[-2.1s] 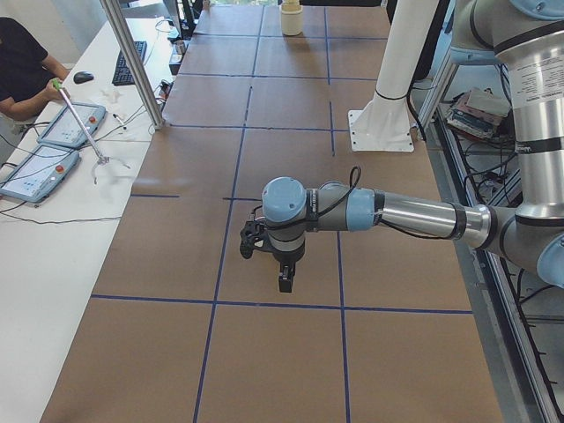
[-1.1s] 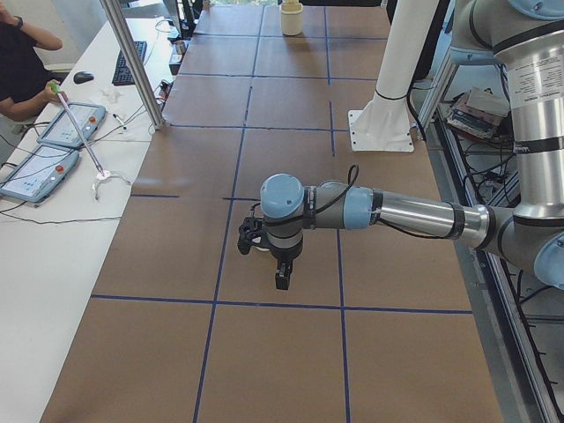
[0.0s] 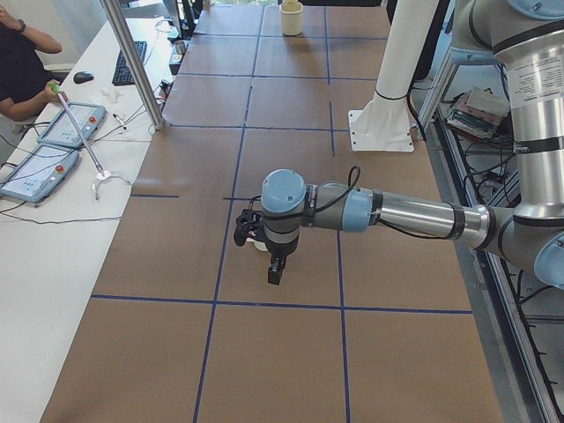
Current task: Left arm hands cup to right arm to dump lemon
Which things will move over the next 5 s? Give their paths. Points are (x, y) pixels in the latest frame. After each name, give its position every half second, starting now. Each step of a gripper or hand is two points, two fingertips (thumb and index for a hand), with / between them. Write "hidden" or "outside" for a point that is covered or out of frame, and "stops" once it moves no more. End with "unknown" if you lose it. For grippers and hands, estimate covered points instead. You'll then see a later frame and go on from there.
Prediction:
white mug: (264, 237) (264, 237) (264, 237) (264, 237) (264, 237) (261, 227) (253, 195) (249, 163) (250, 133) (251, 105) (253, 93)
robot's left gripper: (276, 279)/(284, 250) (274, 264)/(279, 236) (264, 255)/(267, 230) (260, 255)/(264, 232) (264, 254)/(268, 232) (265, 247)/(266, 239) (254, 214)/(255, 213) (252, 161)/(252, 160) (258, 126)/(257, 125) (254, 108)/(254, 107) (257, 95)/(257, 94)
robot's right gripper: (300, 4)/outside (300, 4)/outside (300, 4)/outside (300, 4)/outside (300, 4)/outside (300, 4)/outside (294, 5)/(290, 1) (273, 10)/(269, 3) (263, 27)/(260, 20) (268, 48)/(264, 39) (273, 67)/(268, 56)

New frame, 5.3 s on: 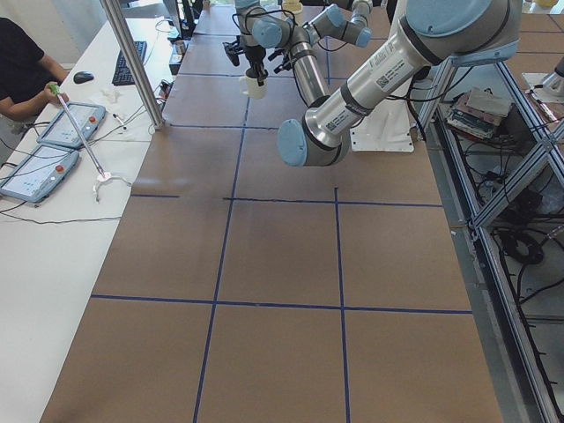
white mug: (255, 86) (261, 78) (267, 74) (271, 72) (273, 71) (274, 70) (275, 70) (276, 70) hidden hidden hidden
robot's left gripper: (261, 86)/(261, 85) (267, 77)/(266, 76) (273, 75)/(272, 74) (278, 73)/(277, 73) (280, 71)/(280, 70) (281, 70)/(280, 70) (285, 69)/(280, 61) (278, 66)/(269, 50) (277, 74)/(268, 58) (275, 76)/(266, 61) (276, 79)/(267, 63)
robot's right gripper: (275, 73)/(269, 61) (279, 75)/(273, 63) (279, 76)/(273, 64) (279, 76)/(273, 64) (279, 77)/(273, 64) (279, 77)/(273, 66) (281, 80)/(275, 68) (281, 74)/(275, 62) (279, 48)/(277, 36) (277, 33)/(279, 26) (280, 25)/(282, 21)

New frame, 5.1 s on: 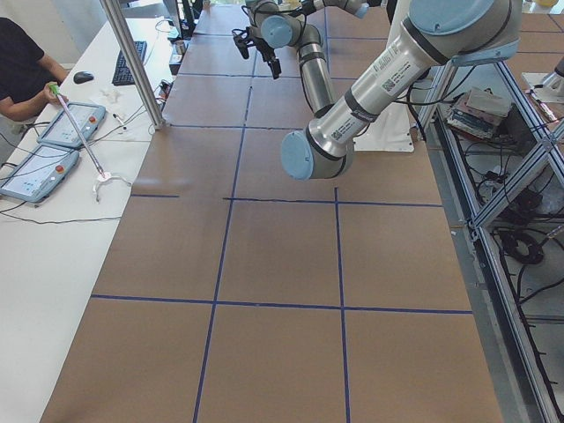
human hand on the left: (55, 86)/(66, 98) (65, 81)/(75, 88) (75, 76)/(84, 79) (79, 73)/(88, 74) stops
robot's right gripper: (282, 22)/(284, 20) (291, 8)/(292, 11) (295, 0)/(296, 8) outside/(295, 10) outside/(293, 9) outside/(295, 5) outside/(296, 2) outside outside/(294, 3) (276, 0)/(280, 15) (258, 16)/(261, 25)

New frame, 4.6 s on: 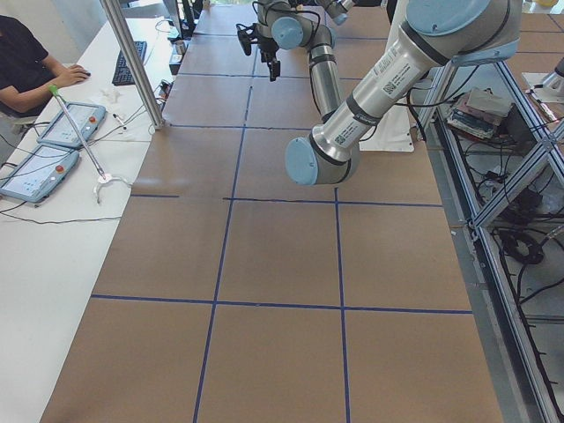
white mug: hidden hidden (254, 18) (250, 47) (248, 66) (253, 73) (259, 77) (262, 78) (265, 79) stops
robot's left gripper: (272, 81)/(264, 64) (270, 81)/(263, 64) (268, 77)/(262, 60) (263, 76)/(258, 60) (260, 78)/(256, 62) (257, 77)/(253, 63) (263, 79)/(259, 65) (270, 82)/(266, 68) (273, 83)/(270, 71) (272, 84)/(270, 73) (272, 81)/(271, 78)
robot's right gripper: (274, 2)/(278, 17) (256, 19)/(259, 26) (246, 35)/(247, 35) (244, 61)/(244, 56) (251, 76)/(250, 66) (256, 82)/(254, 71) (262, 86)/(260, 75) (265, 87)/(263, 76) (268, 88)/(266, 77) stops

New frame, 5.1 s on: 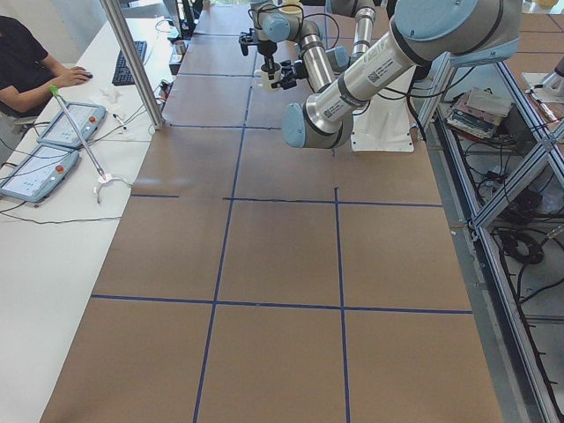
white mug: (269, 78) (268, 75) (268, 72) (264, 69) (266, 88) (263, 116) (261, 144) (258, 172) (262, 206) (264, 224) (266, 236)
human hand on the right: outside outside outside outside outside outside outside outside (77, 55)/(83, 56) (99, 58)/(106, 56) (114, 61)/(122, 57)
robot's left gripper: (272, 80)/(272, 79) (272, 78)/(272, 77) (271, 75)/(271, 74) (264, 66)/(264, 66) (269, 91)/(269, 90) (269, 110)/(269, 109) (266, 138)/(266, 137) (257, 177)/(257, 175) (260, 212)/(260, 210) (263, 233)/(263, 232) (264, 242)/(264, 241)
robot's right gripper: (272, 87)/(269, 76) (276, 90)/(273, 77) (277, 95)/(274, 81) (277, 97)/(274, 83) (272, 94)/(269, 81) (261, 79)/(258, 67) (259, 49)/(255, 39) (268, 19)/(264, 11) (278, 11)/(275, 6) stops

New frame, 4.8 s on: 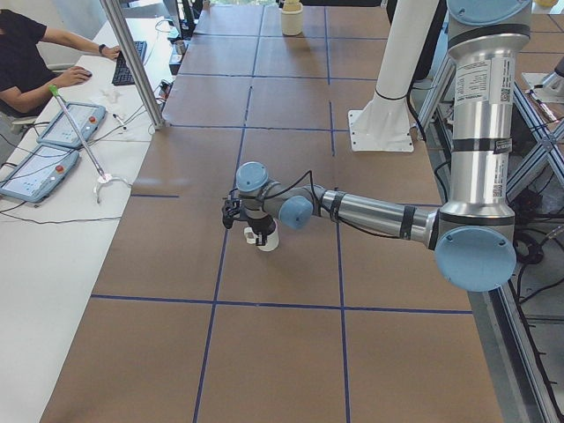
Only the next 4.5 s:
robot's left gripper: (264, 242)/(264, 241) (264, 244)/(264, 241) (260, 242)/(262, 223) (245, 242)/(252, 216) (246, 272)/(256, 243) (259, 282)/(266, 252) (264, 280)/(271, 250) (271, 285)/(278, 254) (277, 291)/(282, 260) (278, 294)/(283, 263)
robot's right gripper: (281, 10)/(278, 5) (281, 10)/(278, 5) (284, 11)/(281, 5) (295, 12)/(292, 6) (302, 6)/outside stops

